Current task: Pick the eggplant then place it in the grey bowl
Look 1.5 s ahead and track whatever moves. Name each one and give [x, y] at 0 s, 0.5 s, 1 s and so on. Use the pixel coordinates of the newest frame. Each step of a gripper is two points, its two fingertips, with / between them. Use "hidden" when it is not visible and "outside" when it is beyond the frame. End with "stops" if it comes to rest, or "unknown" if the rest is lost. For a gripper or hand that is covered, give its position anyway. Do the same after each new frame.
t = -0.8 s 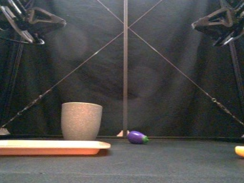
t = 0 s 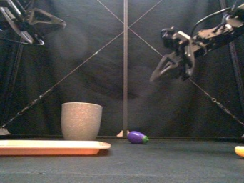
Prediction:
right gripper: [150, 80]/[152, 82] [132, 107]/[141, 115] [130, 125]/[139, 128] [133, 136]/[140, 137]

